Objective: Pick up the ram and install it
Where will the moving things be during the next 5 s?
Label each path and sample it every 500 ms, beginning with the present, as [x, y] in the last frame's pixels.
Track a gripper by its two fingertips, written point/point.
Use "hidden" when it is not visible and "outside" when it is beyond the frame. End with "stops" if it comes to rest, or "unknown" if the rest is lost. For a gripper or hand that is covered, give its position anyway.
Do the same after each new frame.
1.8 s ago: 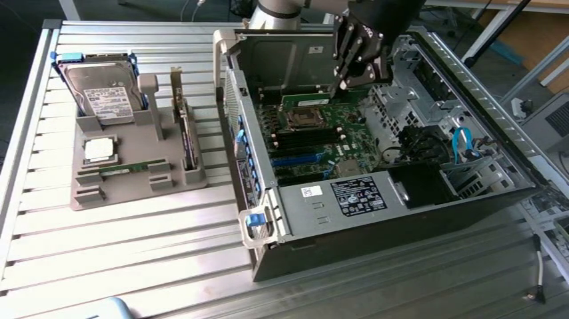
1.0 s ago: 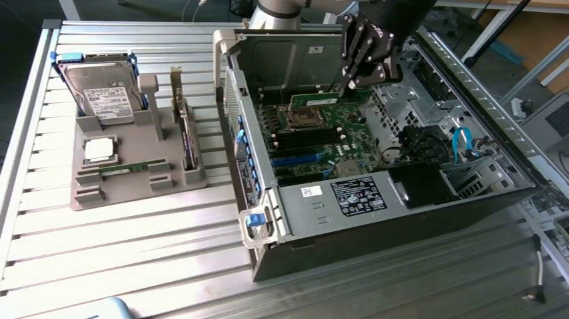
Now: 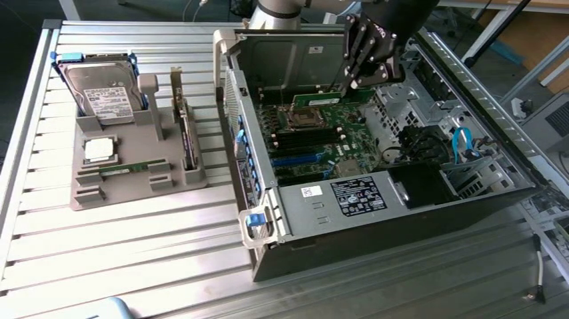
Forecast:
gripper: [346, 92]/[347, 93] [346, 93]/[346, 94] [345, 94]/[346, 95] [344, 95]/[345, 97] [344, 96]/[345, 97] [344, 95]/[344, 96] [343, 93]/[343, 94] [341, 91]/[342, 92] [340, 88]/[340, 89] [339, 86]/[339, 87] [337, 83]/[338, 84]

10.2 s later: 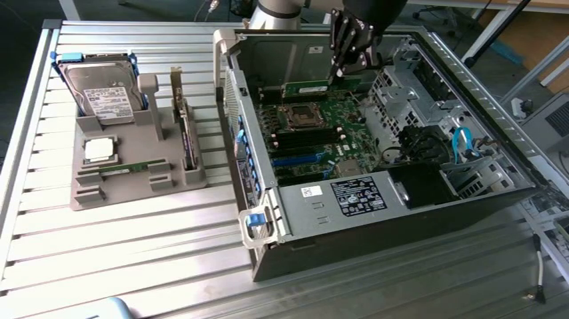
green RAM stick: [323, 87] [323, 87] [323, 87] [322, 88] [321, 90] [320, 93] [319, 96] [318, 99] [317, 103] [316, 107] [314, 111]
gripper: [334, 80]/[334, 81] [334, 80]/[334, 82] [334, 81]/[334, 82] [333, 82]/[334, 83] [332, 84]/[333, 85] [331, 88]/[331, 89] [330, 91]/[330, 92] [328, 95]/[328, 96] [327, 98]/[327, 99] [325, 103]/[325, 104] [324, 107]/[324, 108]

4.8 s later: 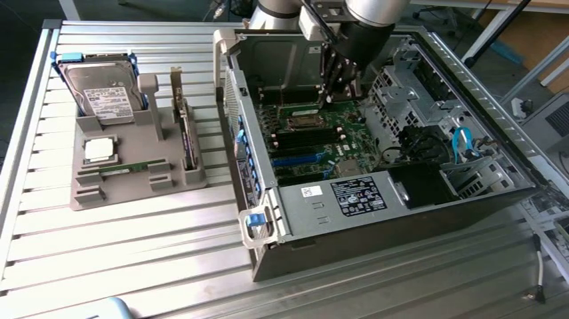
green RAM stick: [315, 110] [313, 112] [313, 115] [312, 117] [312, 119] stops
gripper: [324, 105]/[325, 106] [323, 108]/[323, 109] [322, 111]/[322, 112] [321, 113]/[322, 114] [320, 115]/[321, 116] stops

